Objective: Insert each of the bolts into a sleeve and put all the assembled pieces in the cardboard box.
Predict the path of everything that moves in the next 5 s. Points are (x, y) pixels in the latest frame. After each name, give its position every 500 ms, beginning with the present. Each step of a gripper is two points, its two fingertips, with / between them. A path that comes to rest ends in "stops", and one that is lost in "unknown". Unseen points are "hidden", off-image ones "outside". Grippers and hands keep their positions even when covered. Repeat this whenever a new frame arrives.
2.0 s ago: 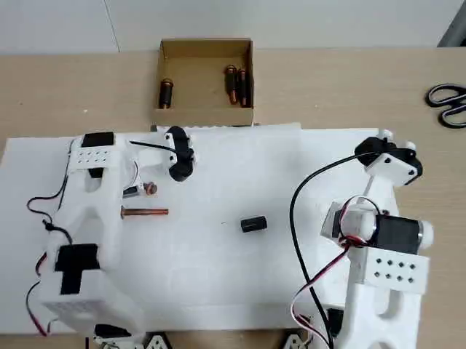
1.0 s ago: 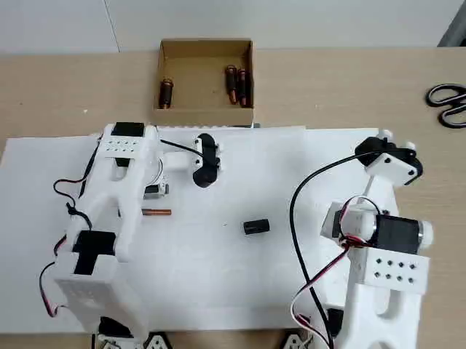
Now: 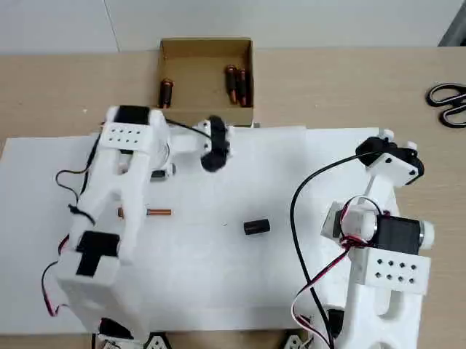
copper bolt: hidden (157, 137) (131, 125) (134, 158) (136, 191) (154, 198) (176, 198) (178, 202) (182, 207) (189, 214) (196, 221)
black sleeve: hidden hidden (269, 202) hidden hidden hidden (200, 230) (199, 229) (200, 228) (202, 225) (203, 224)
left gripper: (159, 165)/(160, 175) (160, 128)/(166, 136) (127, 114)/(137, 117) (124, 145)/(134, 145) (121, 176)/(132, 173) (137, 183)/(149, 178) (158, 183)/(172, 179) (160, 187)/(174, 183) (164, 192)/(179, 188) (174, 200)/(189, 198) (183, 208)/(198, 207)
right gripper: (349, 209)/(363, 215) (326, 209)/(340, 213) (264, 208)/(279, 205) (248, 212)/(262, 206) (231, 217)/(245, 208) (214, 226)/(227, 215) (197, 237)/(209, 224) (196, 237)/(208, 223) (196, 235)/(208, 221) (197, 230)/(209, 216) (197, 228)/(208, 213)

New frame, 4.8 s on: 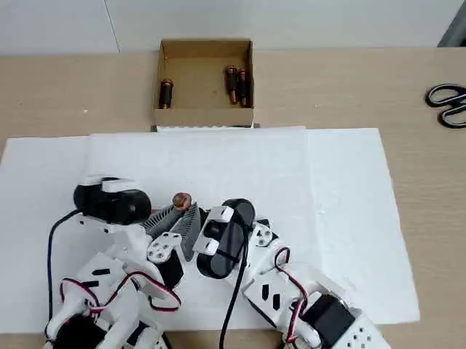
copper bolt: (194, 218) (199, 225) (204, 222) (213, 217) (218, 213) hidden hidden (245, 68) hidden hidden (224, 96)
black sleeve: (203, 224) hidden hidden (212, 218) (217, 214) hidden hidden (245, 68) hidden hidden (225, 100)
left gripper: (180, 205)/(195, 204) (186, 212)/(203, 211) (187, 209)/(208, 216) (173, 203)/(199, 213) (143, 198)/(165, 199) (126, 207)/(135, 208) (130, 212)/(138, 212) (133, 215)/(141, 216) stops
right gripper: (198, 228)/(209, 212) (197, 229)/(207, 214) (199, 225)/(211, 208) (206, 220)/(219, 200) (226, 212)/(239, 195) (254, 190)/(268, 182) (245, 124)/(259, 119) (236, 74)/(251, 71) (229, 84)/(244, 80) (222, 94)/(237, 89) (218, 101)/(238, 93)

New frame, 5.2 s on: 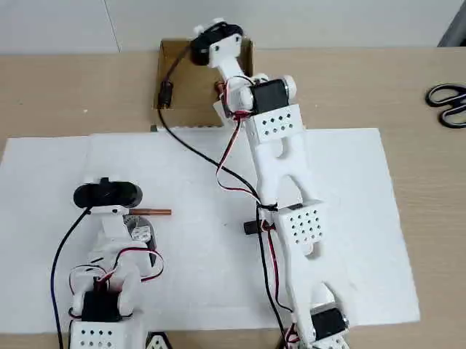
left gripper: (133, 215)/(141, 216) (133, 215)/(141, 216) (122, 215)/(131, 215) (111, 216)/(119, 216) (108, 217)/(116, 217) (108, 217)/(116, 217) (108, 217)/(116, 217) (102, 211)/(111, 210) (83, 184)/(92, 182) (77, 176)/(78, 174) (93, 209)/(76, 209)
right gripper: (217, 103)/(240, 93) (235, 128)/(250, 152) (243, 152)/(262, 197) (243, 179)/(263, 221) (244, 198)/(260, 231) (249, 212)/(257, 235) (250, 217)/(254, 232) (256, 195)/(261, 210) (290, 170)/(299, 182) (330, 168)/(341, 178) (360, 177)/(373, 185)

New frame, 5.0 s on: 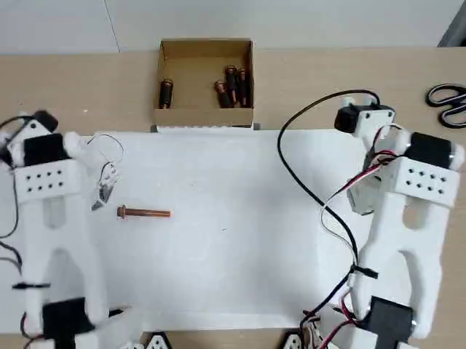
copper bolt: (143, 212) (143, 212) (143, 212) (145, 208) (149, 205) (147, 207) (134, 186) (120, 163) (108, 151) (108, 159) (115, 182)
black sleeve: hidden hidden hidden hidden hidden hidden hidden (372, 189) (356, 196) (312, 200) (257, 197)
left gripper: (93, 209)/(76, 209) (115, 207)/(99, 214) (136, 204)/(123, 220) (137, 201)/(125, 216) (142, 197)/(132, 210) (140, 197)/(131, 209) (126, 173)/(117, 184) (114, 147)/(104, 154) (110, 134)/(96, 138) (110, 142)/(94, 148) (111, 164)/(95, 172)
right gripper: (360, 177)/(373, 185) (362, 190)/(375, 196) (363, 204)/(378, 207) (363, 204)/(378, 207) (363, 204)/(378, 207) (363, 204)/(378, 207) (364, 205)/(379, 207) (364, 201)/(381, 200) (348, 205)/(365, 200) (304, 208)/(321, 199) (250, 206)/(265, 194)

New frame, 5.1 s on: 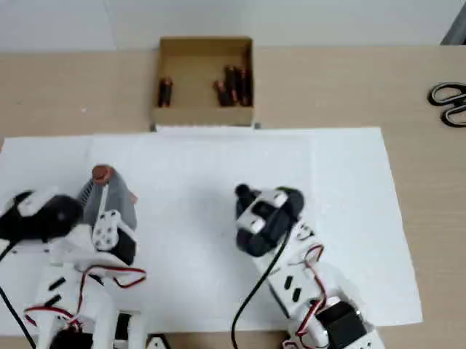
copper bolt: (116, 186) (142, 186) (164, 188) (171, 200) (174, 201) (180, 205) (183, 207) (187, 211) (201, 222) (203, 220) (206, 217)
black sleeve: (246, 196) (225, 211) (207, 222) (206, 222) (203, 225) (204, 226) (203, 226) (202, 225) (206, 224) (208, 221) (210, 218)
left gripper: (111, 169)/(95, 177) (137, 169)/(121, 177) (159, 171)/(144, 180) (167, 181)/(151, 189) (169, 182)/(154, 190) (176, 186)/(160, 193) (180, 188)/(164, 194) (184, 193)/(168, 199) (199, 207)/(183, 210) (202, 205)/(186, 208) (204, 203)/(186, 205)
right gripper: (239, 206)/(254, 193) (218, 219)/(233, 205) (201, 230)/(215, 215) (199, 230)/(213, 214) (197, 232)/(211, 216) (197, 232)/(211, 216) (196, 232)/(210, 217) (196, 231)/(209, 216) (199, 229)/(211, 214) (201, 227)/(214, 211) (205, 225)/(216, 208)

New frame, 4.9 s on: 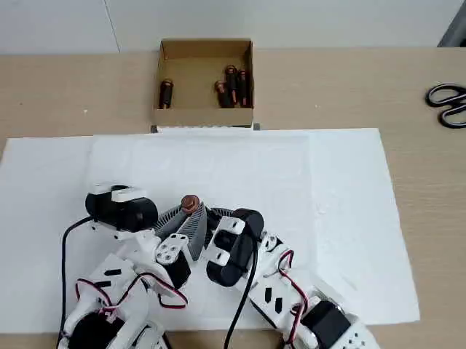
copper bolt: (204, 218) (213, 213) (224, 207) (244, 196) (271, 183) (278, 170) (258, 126) (238, 82) (229, 73) stops
black sleeve: (209, 220) (216, 213) (225, 205) (244, 194) (271, 182) (278, 169) (258, 125) (237, 80) (229, 72) stops
left gripper: (202, 203)/(186, 206) (212, 204)/(187, 202) (208, 202)/(181, 197) (156, 193)/(150, 193) (150, 212)/(142, 210) stops
right gripper: (203, 226)/(215, 209) (210, 220)/(221, 202) (218, 212)/(230, 194) (235, 198)/(251, 184) (260, 186)/(279, 175) (267, 173)/(286, 165) (248, 130)/(266, 124) (230, 87)/(246, 83) (222, 78)/(237, 74) stops

